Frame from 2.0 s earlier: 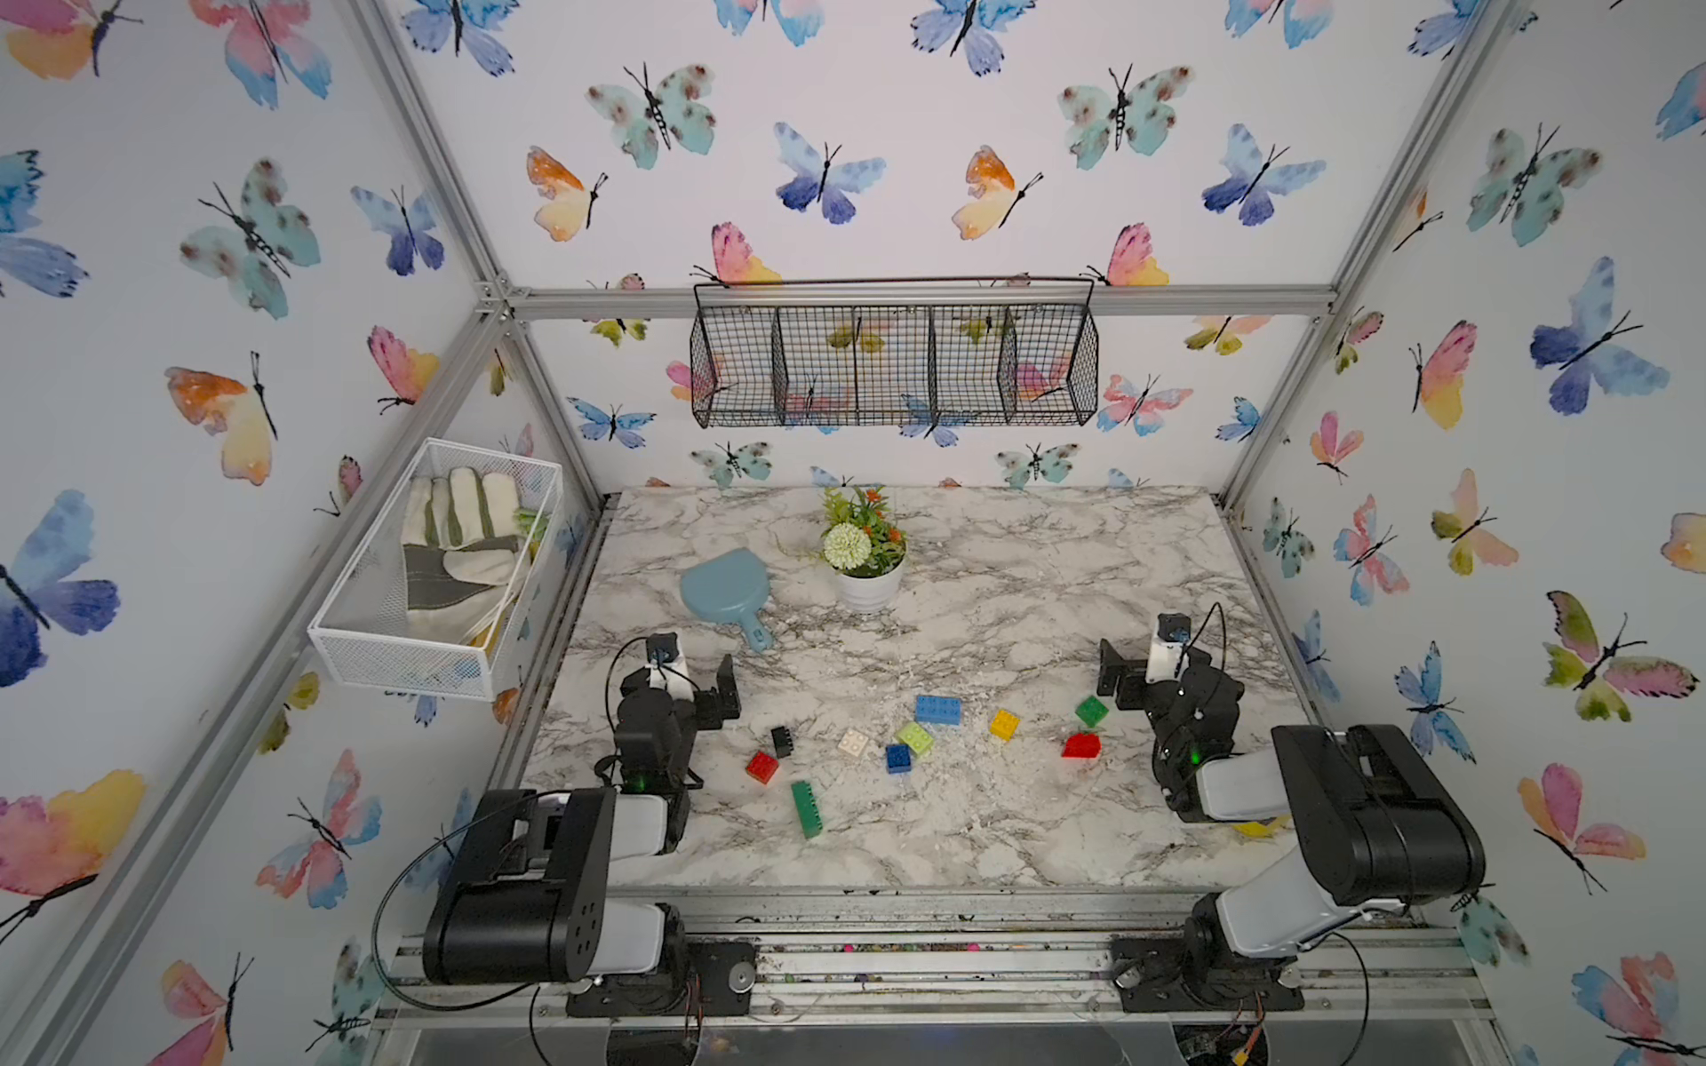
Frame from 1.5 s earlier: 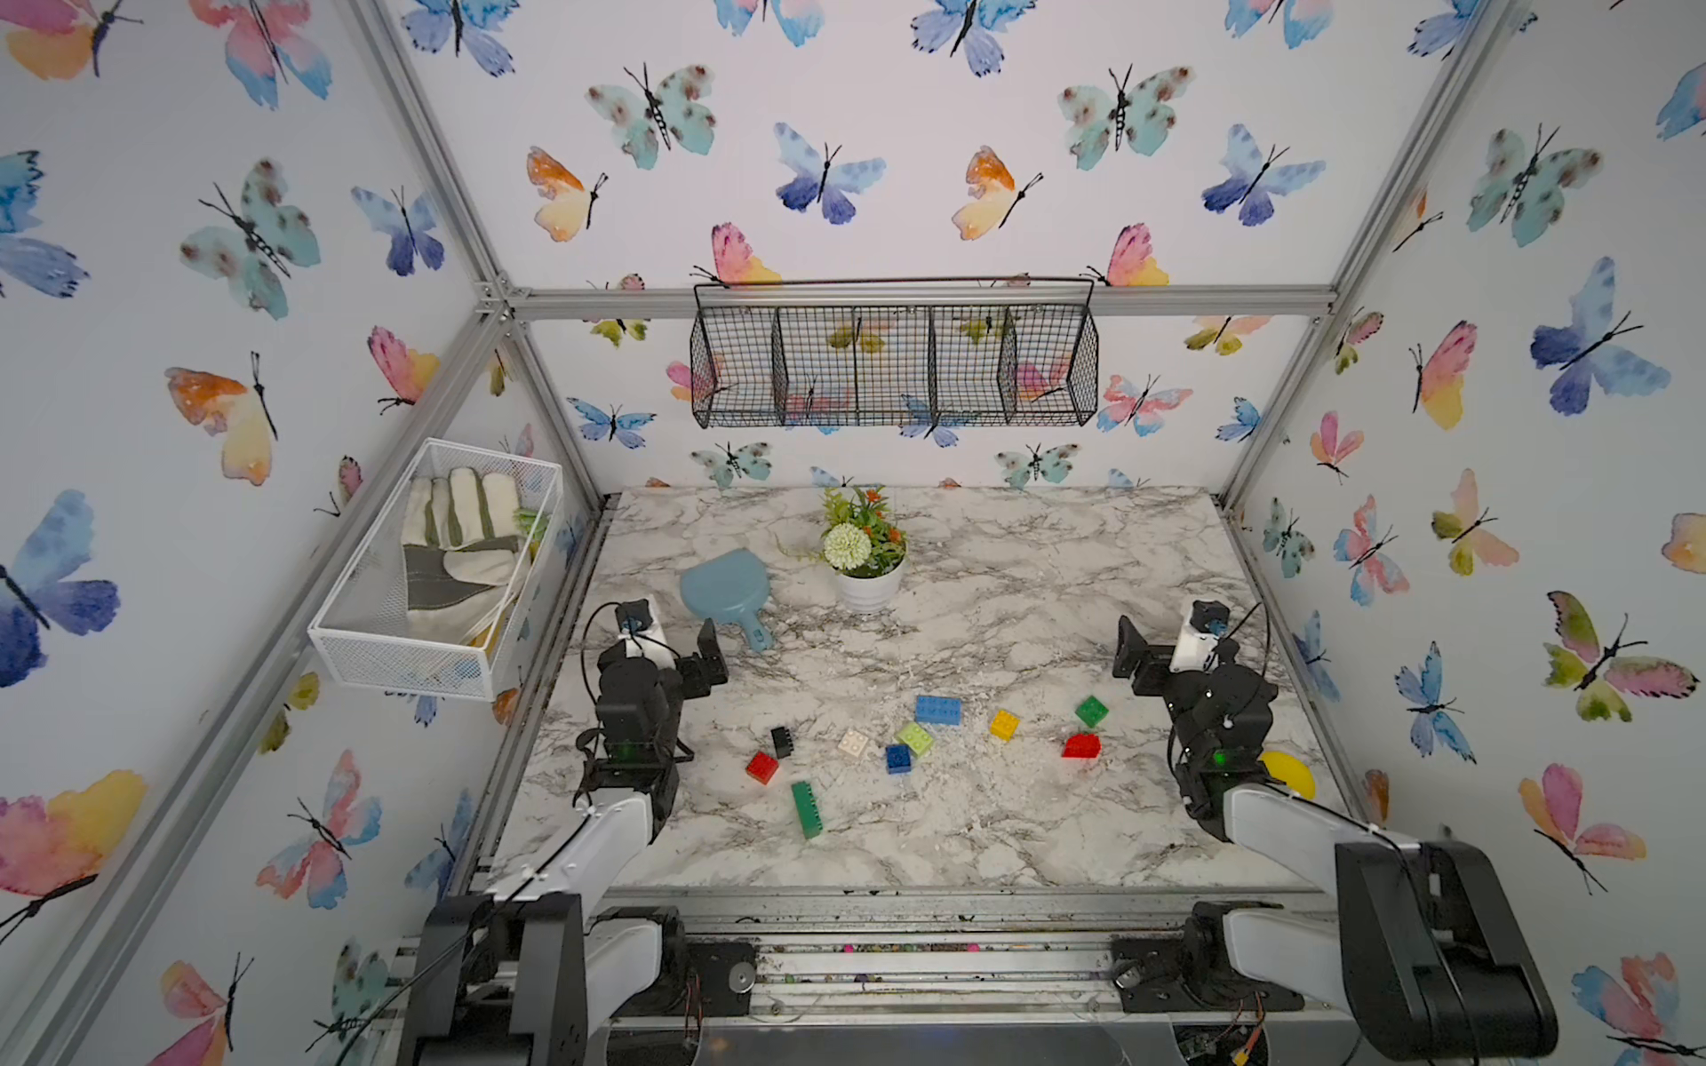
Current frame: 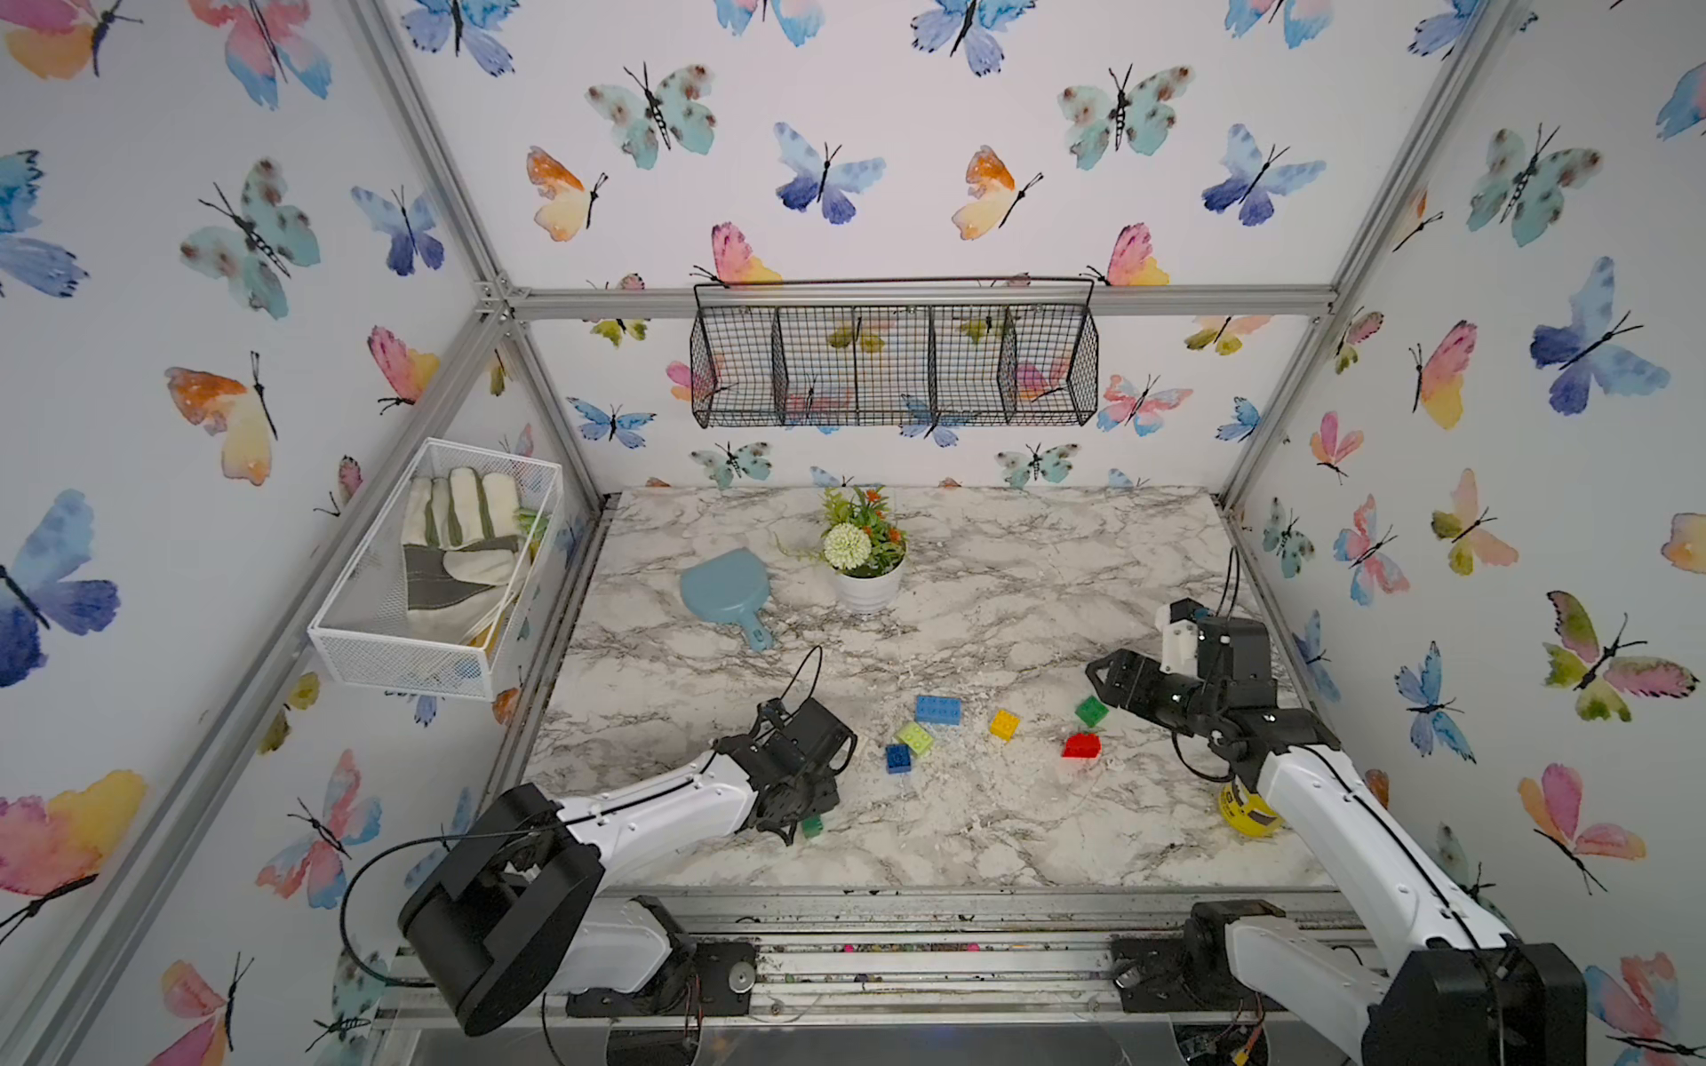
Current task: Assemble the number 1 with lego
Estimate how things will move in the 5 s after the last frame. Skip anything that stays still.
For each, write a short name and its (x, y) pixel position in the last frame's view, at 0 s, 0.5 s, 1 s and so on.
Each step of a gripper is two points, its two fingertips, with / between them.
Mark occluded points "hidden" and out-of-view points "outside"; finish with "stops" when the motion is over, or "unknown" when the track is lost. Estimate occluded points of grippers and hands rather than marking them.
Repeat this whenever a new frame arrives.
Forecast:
long green lego brick: (805, 807) (825, 772) (842, 744) (849, 740) (859, 747) (879, 795) (890, 826) stops
robot's left gripper: (797, 800)/(821, 791) (819, 740)/(834, 731) (835, 717)/(846, 706) (838, 718)/(850, 707) (815, 730)/(853, 693) (751, 757)/(794, 708) (752, 768)/(795, 719) (751, 771)/(794, 721) (773, 764)/(826, 735) (824, 748)/(874, 755) (745, 740)/(794, 713)
robot's right gripper: (1089, 667)/(1129, 683) (952, 730)/(983, 716) (858, 780)/(887, 748) (833, 751)/(854, 732) (838, 747)/(852, 733) (916, 834)/(916, 807) (900, 835)/(897, 810) (897, 831)/(896, 793) (899, 786)/(912, 742) (992, 710)/(1020, 701) (884, 716)/(910, 690)

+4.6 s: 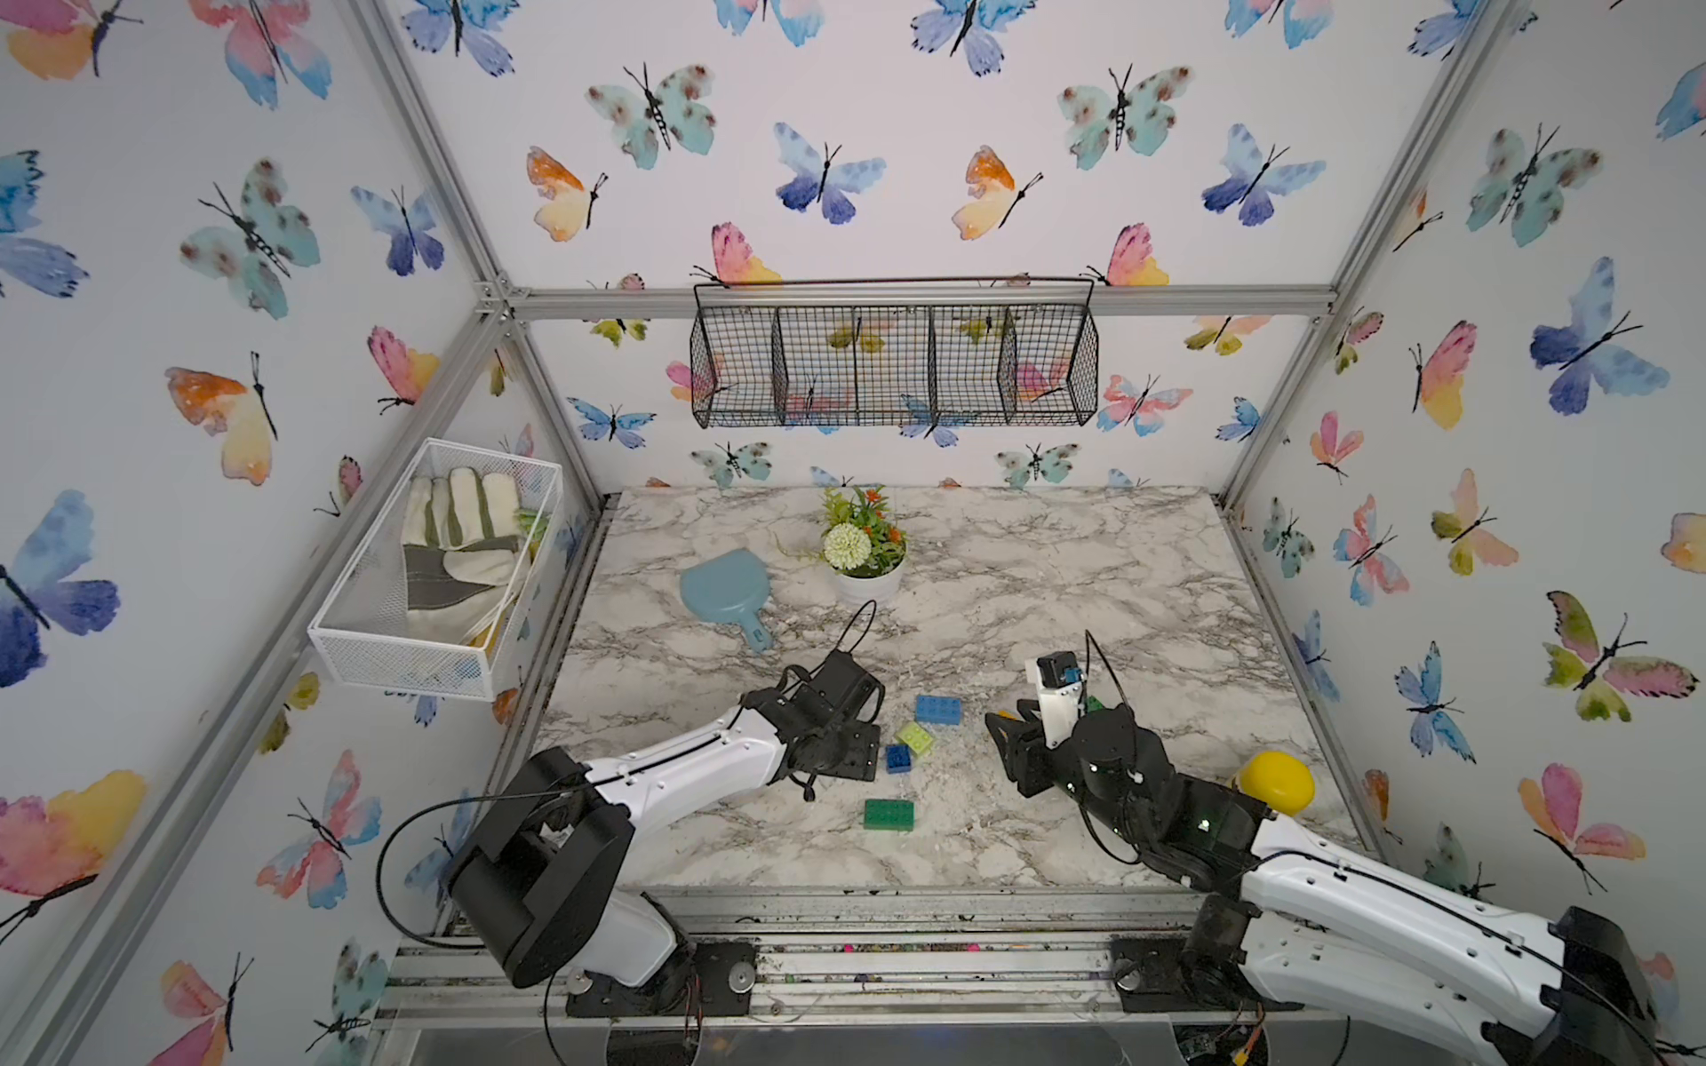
white square lego brick: hidden (856, 744) hidden hidden hidden hidden hidden hidden (890, 805) stops
robot's left gripper: (819, 747)/(870, 754) (729, 746)/(773, 712) (713, 767)/(747, 724) stops
robot's right gripper: (989, 715)/(1018, 704) (868, 724)/(892, 697) (842, 752)/(863, 721) (835, 759)/(851, 732) (838, 754)/(849, 734) (887, 770)/(892, 745) (894, 814)/(892, 788) stops

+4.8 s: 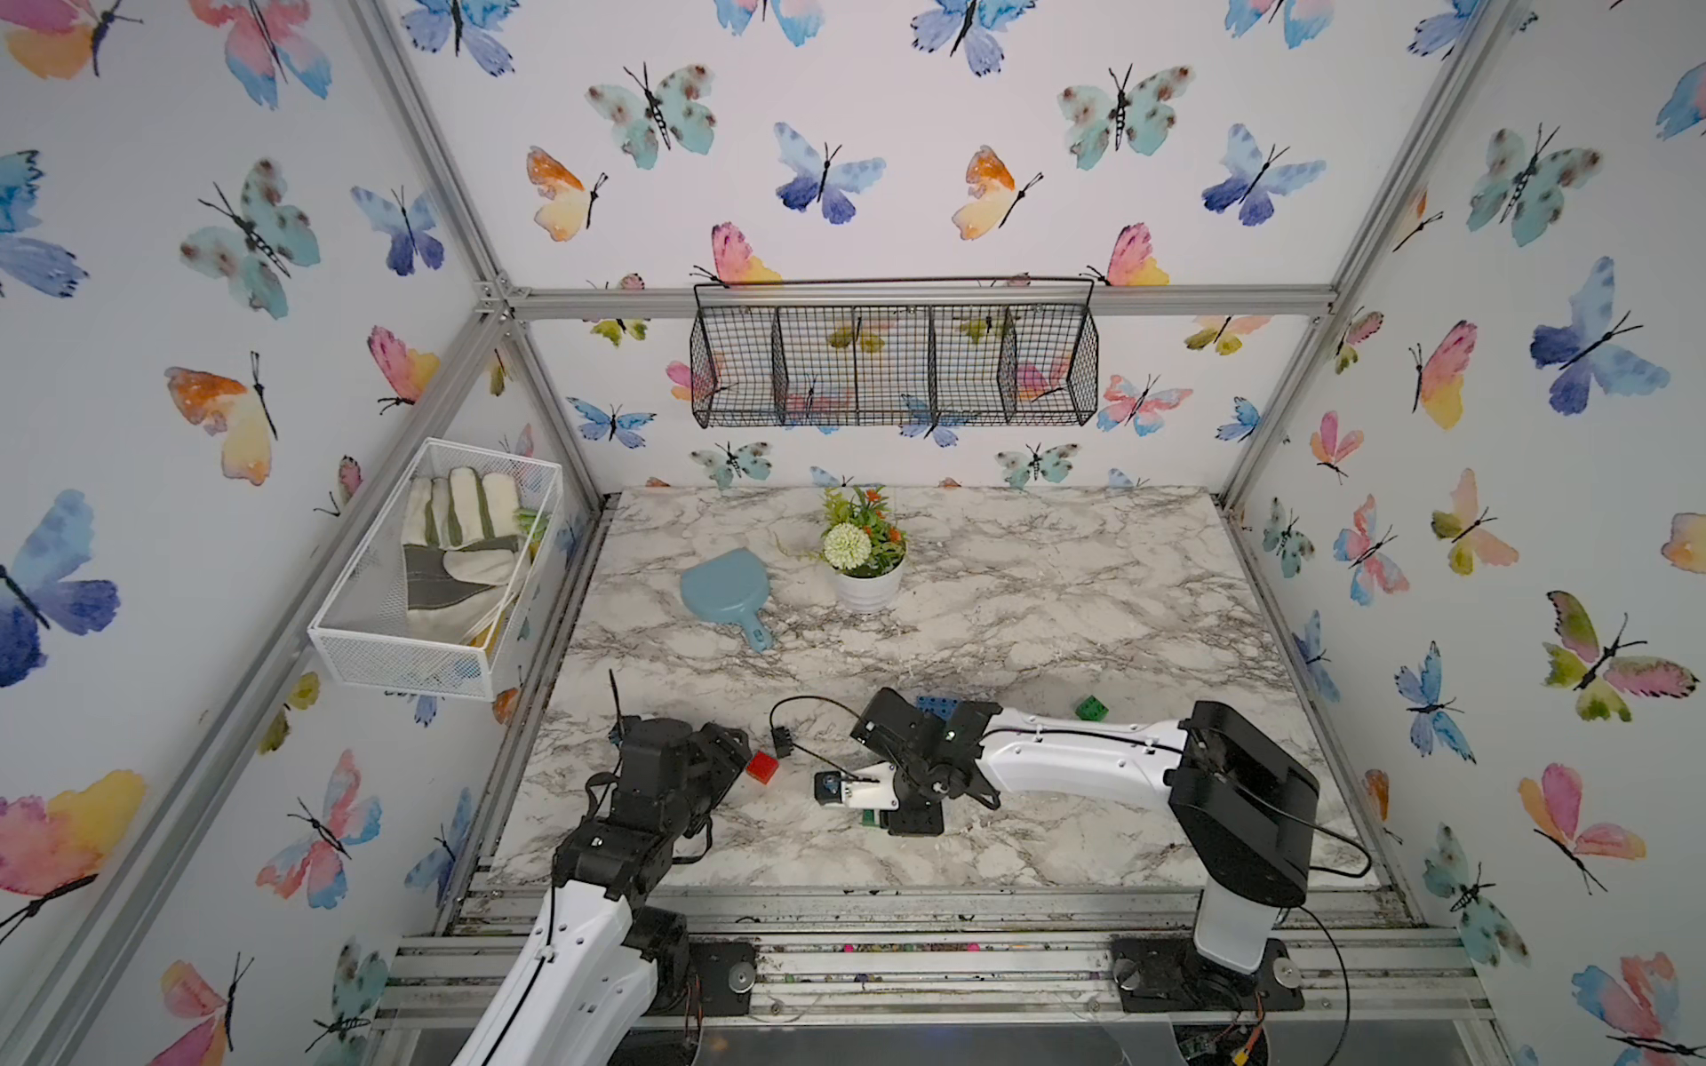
robot's left gripper: (711, 779)/(742, 734) (710, 779)/(740, 734) (709, 778)/(740, 734) (709, 778)/(740, 734) (710, 778)/(740, 734) (710, 778)/(740, 734) (710, 779)/(740, 734) (710, 778)/(740, 734) (732, 777)/(769, 739) (835, 792)/(883, 778) (862, 803)/(910, 792)
robot's right gripper: (885, 818)/(884, 793) (879, 818)/(880, 793) (875, 814)/(879, 789) (878, 809)/(884, 785) (879, 813)/(885, 789) (879, 813)/(884, 789) (879, 813)/(884, 789) (876, 819)/(884, 784) (873, 812)/(904, 753) (928, 764)/(973, 753) (949, 765)/(994, 761)

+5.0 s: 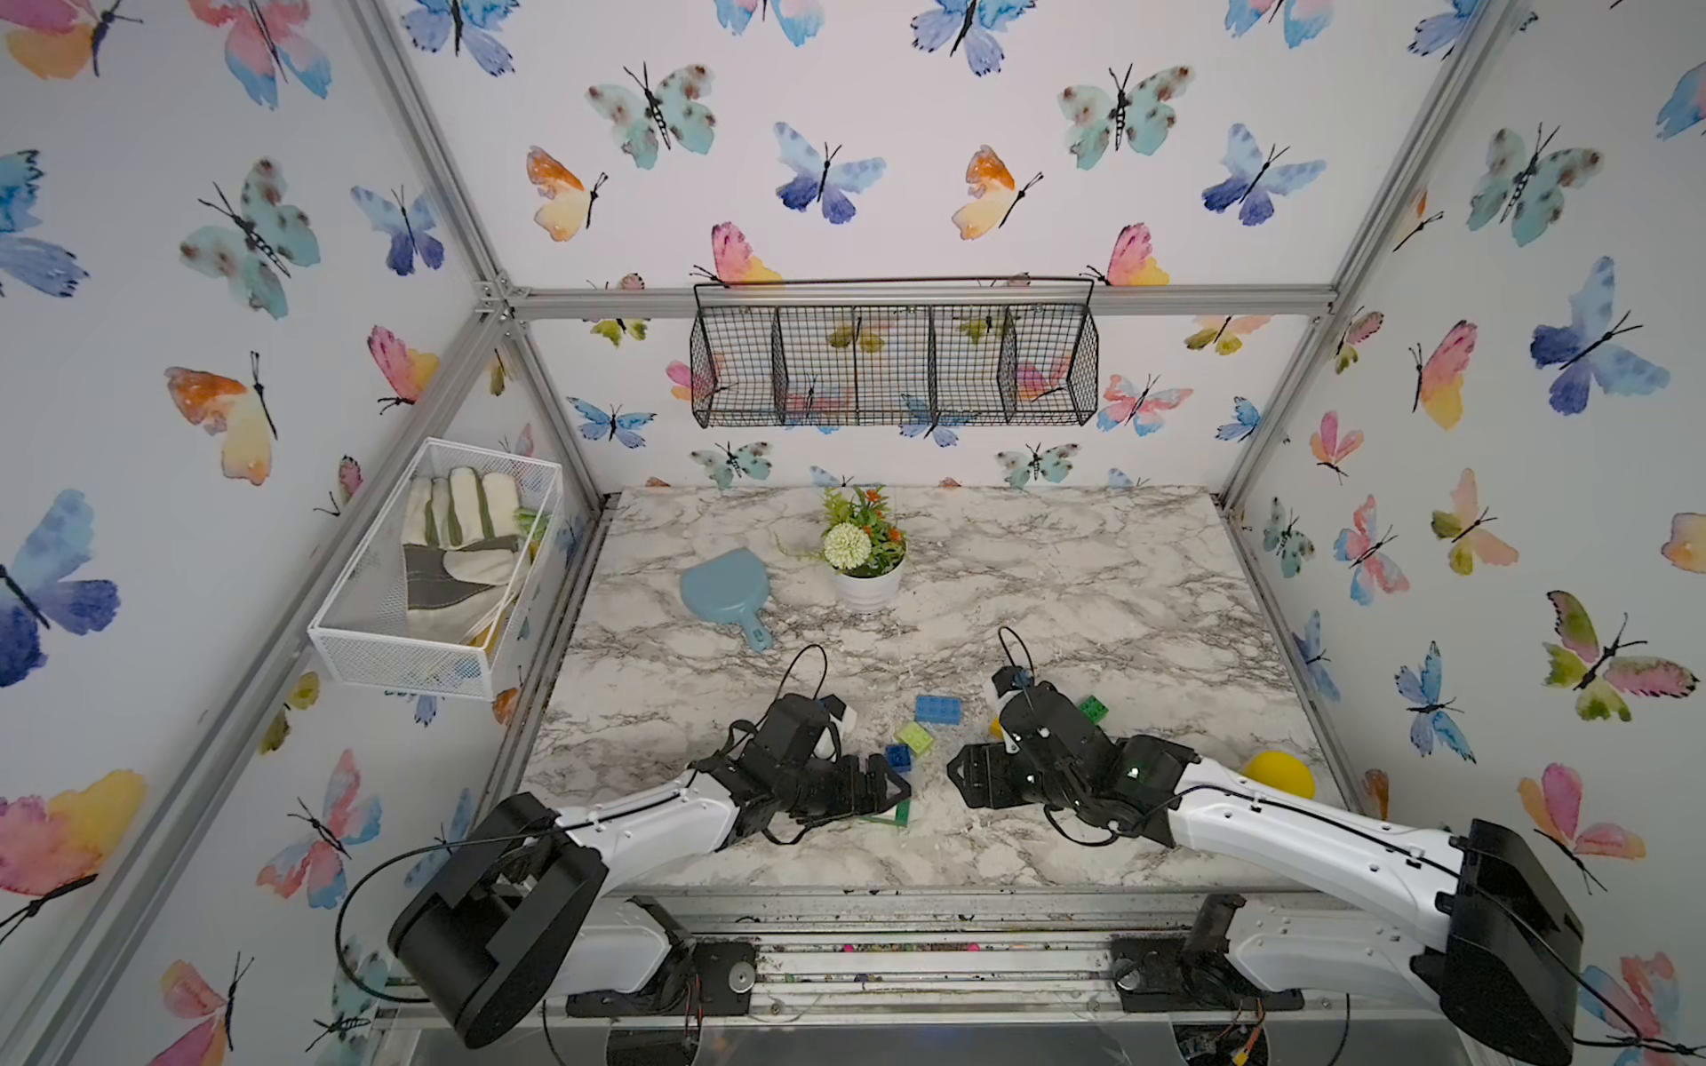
robot's left gripper: (862, 803)/(910, 792) (866, 807)/(902, 796) (866, 812)/(894, 803) (870, 811)/(894, 804) (873, 808)/(893, 801) (877, 806)/(899, 800) (877, 807)/(901, 800) (871, 809)/(902, 800) (821, 760)/(859, 744) (785, 766)/(822, 745) (752, 764)/(792, 737)
robot's right gripper: (949, 765)/(994, 761) (941, 786)/(976, 783) (906, 798)/(929, 796) (898, 804)/(914, 802) (900, 802)/(909, 802) (906, 803)/(912, 802) (908, 805)/(914, 804) (910, 793)/(933, 790) (914, 746)/(942, 728) (918, 763)/(943, 733) (933, 728)/(962, 705)

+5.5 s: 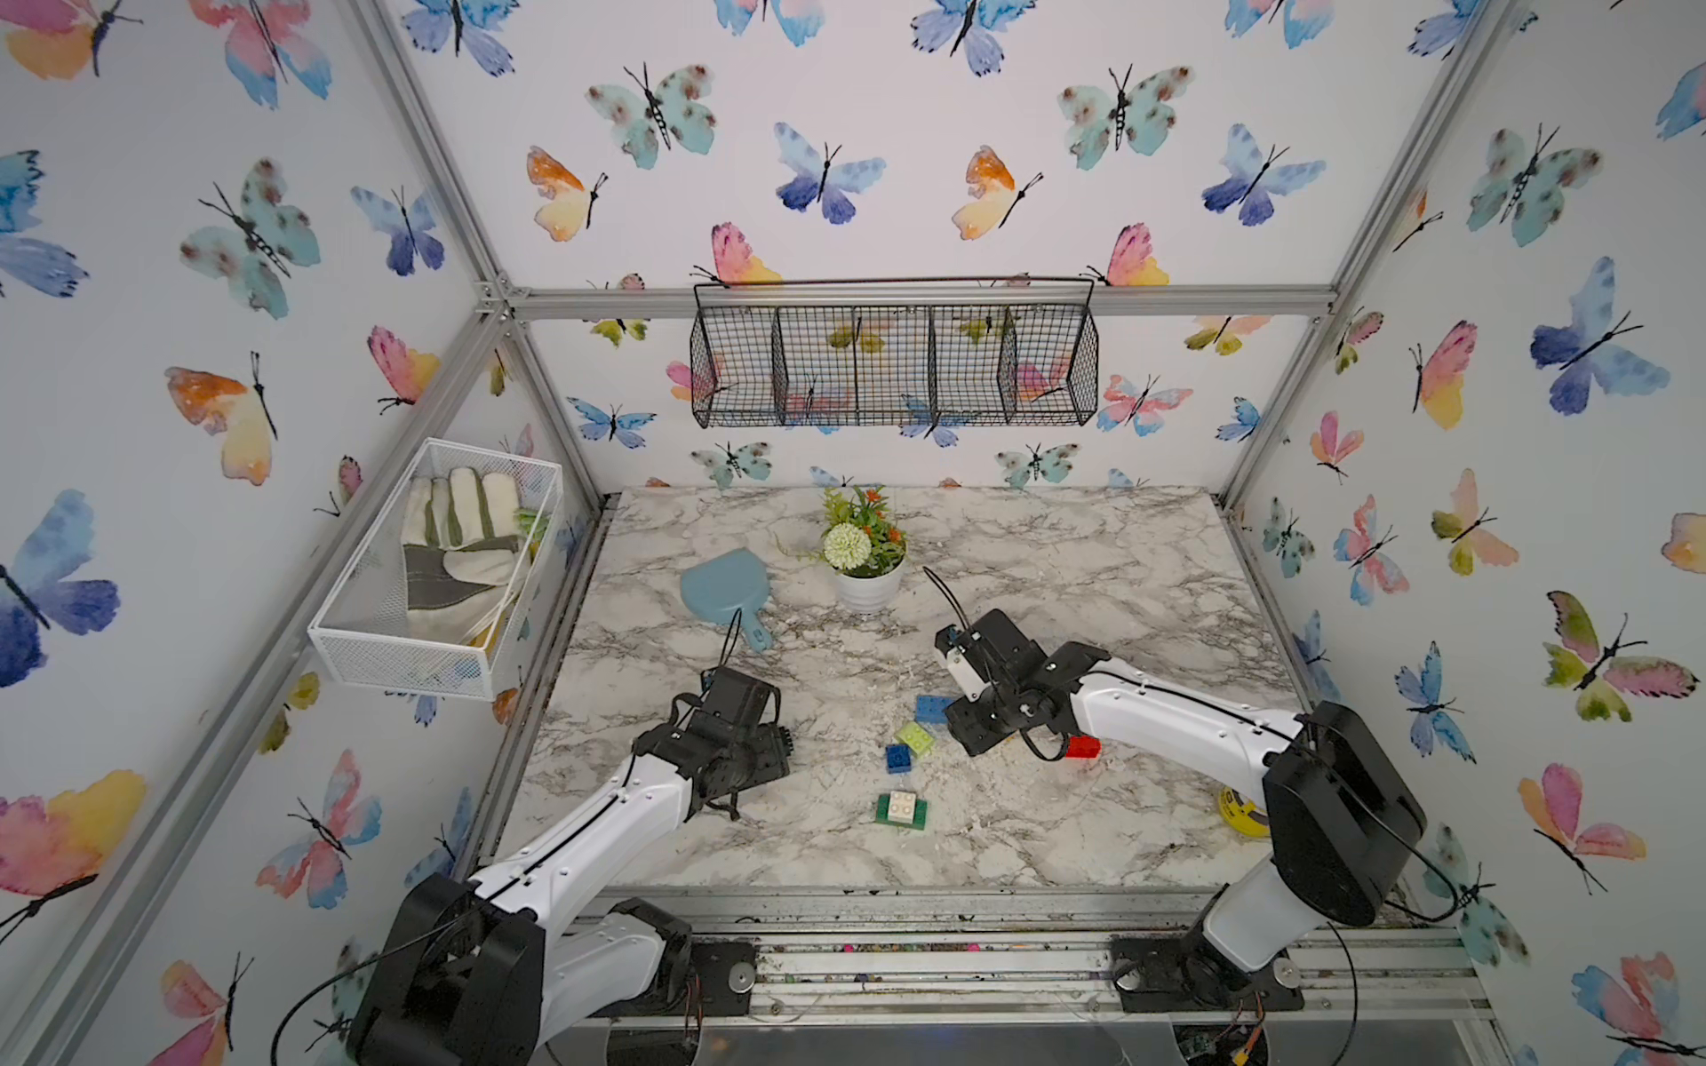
red square lego brick: hidden hidden (762, 765) (762, 765) (766, 767) (780, 771) (795, 776) stops
robot's left gripper: (731, 766)/(776, 752) (743, 682)/(791, 694) (768, 713)/(811, 736) (743, 753)/(796, 768) (747, 768)/(789, 774) (770, 773)/(793, 776) (789, 785)/(822, 789) (787, 740)/(838, 735) (715, 735)/(754, 704) (666, 757)/(697, 715) (668, 768)/(697, 726)
robot's right gripper: (951, 725)/(981, 707) (967, 709)/(998, 693) (979, 705)/(1010, 691) (981, 701)/(1013, 688) (982, 699)/(1012, 686) (980, 702)/(1010, 690) (978, 704)/(1007, 692) (942, 703)/(973, 679) (873, 757)/(891, 719) (834, 796)/(850, 753) (796, 794)/(814, 749)

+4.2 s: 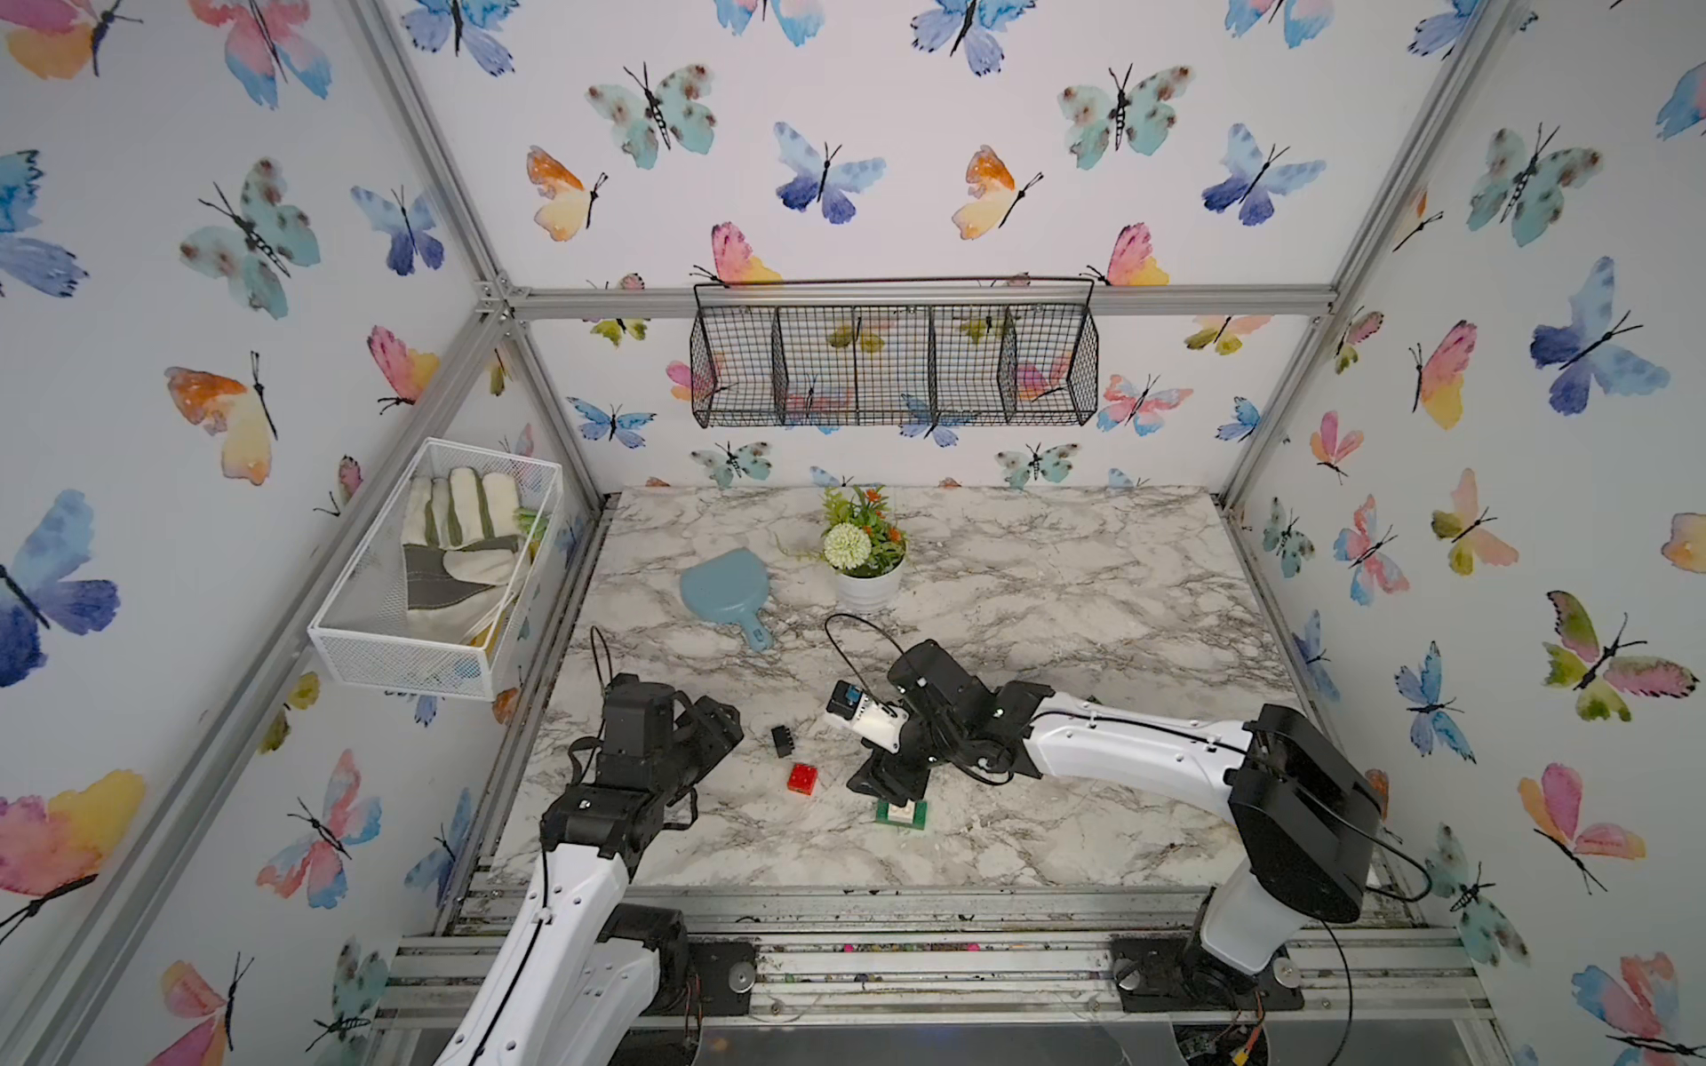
red square lego brick: (802, 778) (802, 778) (802, 778) hidden hidden (904, 791) stops
robot's left gripper: (699, 747)/(734, 712) (668, 766)/(697, 724) (669, 770)/(697, 728) (669, 771)/(697, 730) (671, 771)/(699, 730) (688, 753)/(716, 717) stops
robot's right gripper: (848, 782)/(862, 741) (814, 796)/(831, 751) (789, 790)/(806, 748) (786, 787)/(798, 755) (804, 785)/(810, 764) (901, 804)/(904, 779) stops

